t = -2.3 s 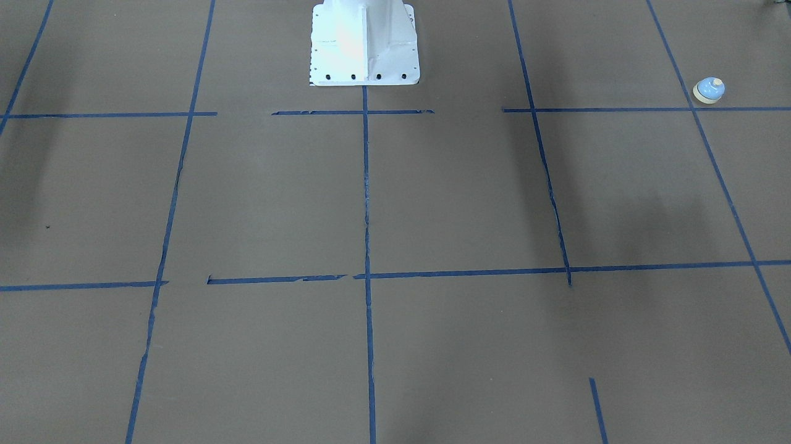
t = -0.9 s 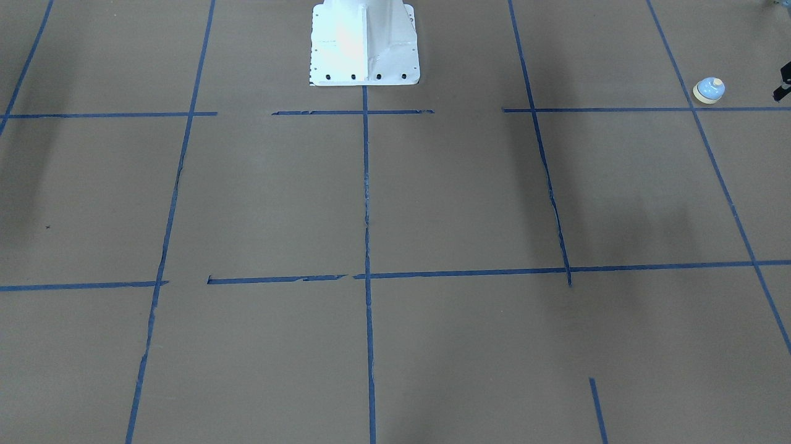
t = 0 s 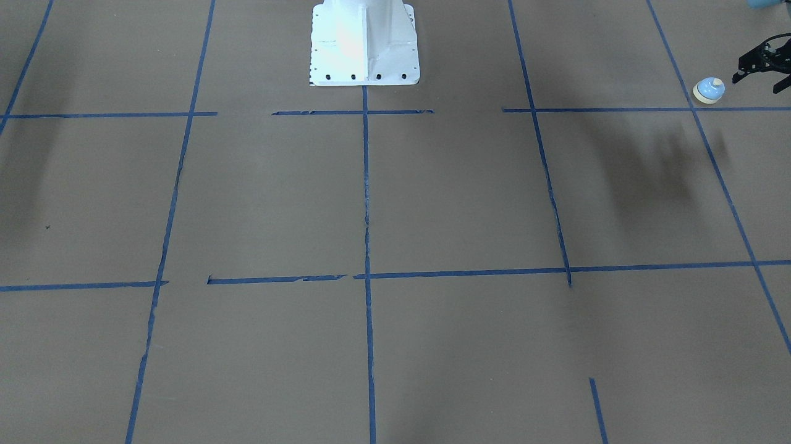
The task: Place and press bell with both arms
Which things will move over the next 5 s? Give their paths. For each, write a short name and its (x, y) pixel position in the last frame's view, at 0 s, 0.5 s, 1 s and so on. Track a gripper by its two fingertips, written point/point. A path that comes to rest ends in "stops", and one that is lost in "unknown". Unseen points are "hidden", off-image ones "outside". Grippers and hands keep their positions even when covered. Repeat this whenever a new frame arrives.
light blue bell: (708, 90) (708, 90) (708, 90) (708, 90) (708, 90) (706, 91) (703, 96) (695, 105) (645, 132) (596, 160) (515, 186)
robot's left gripper: (771, 91)/(734, 82) (754, 89)/(719, 78) (730, 93)/(696, 85) (731, 93)/(697, 86) (726, 93)/(692, 85) (719, 94)/(686, 86) (710, 97)/(686, 91) (707, 108)/(683, 102) (675, 128)/(651, 123) (625, 160)/(600, 156) (511, 166)/(483, 167)

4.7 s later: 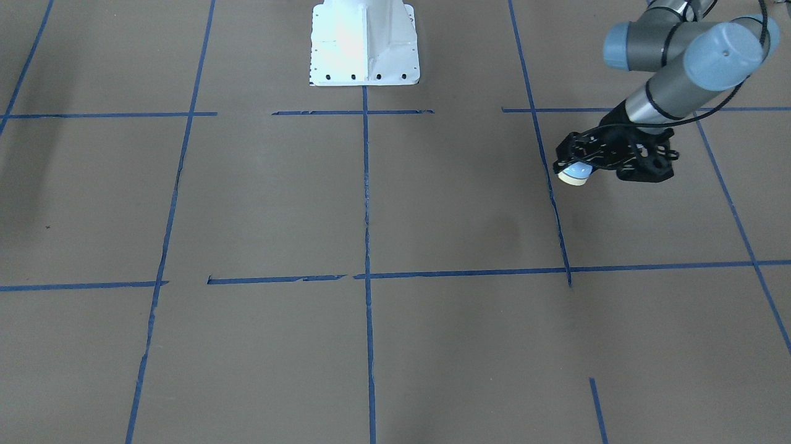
light blue bell: (575, 171) (470, 197) (393, 224) (382, 253) (372, 281) stops
robot's left gripper: (584, 171)/(558, 169) (466, 171)/(437, 174) (397, 228)/(367, 238) (387, 272)/(357, 284) (391, 269)/(349, 285) (400, 259)/(355, 274) (490, 218)/(441, 223) (652, 164)/(601, 160) outside/(752, 119) outside outside
robot's right gripper: outside outside outside outside outside outside outside outside (104, 207)/(53, 225) (228, 206)/(178, 218) (307, 224)/(274, 228)

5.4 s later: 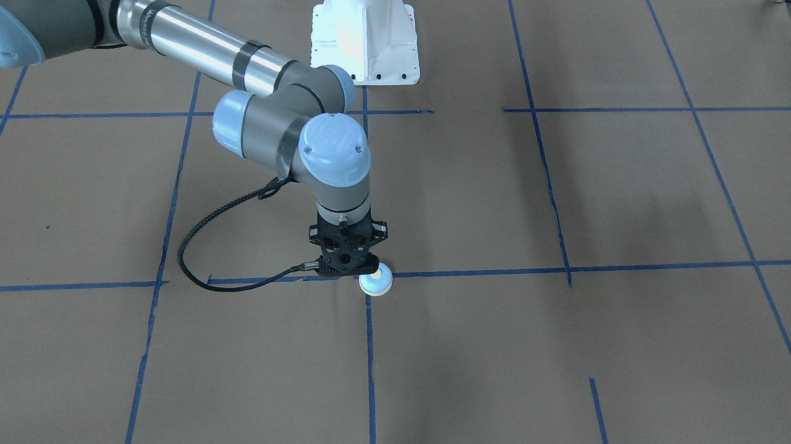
robot's right gripper: (352, 256)/(352, 256) (374, 276)/(374, 276) (381, 276)/(381, 276) (380, 277)/(380, 277) (378, 276)/(378, 276) (385, 275)/(385, 275) (377, 282)/(373, 282) (316, 280)/(273, 284) (150, 262)/(89, 278) outside outside

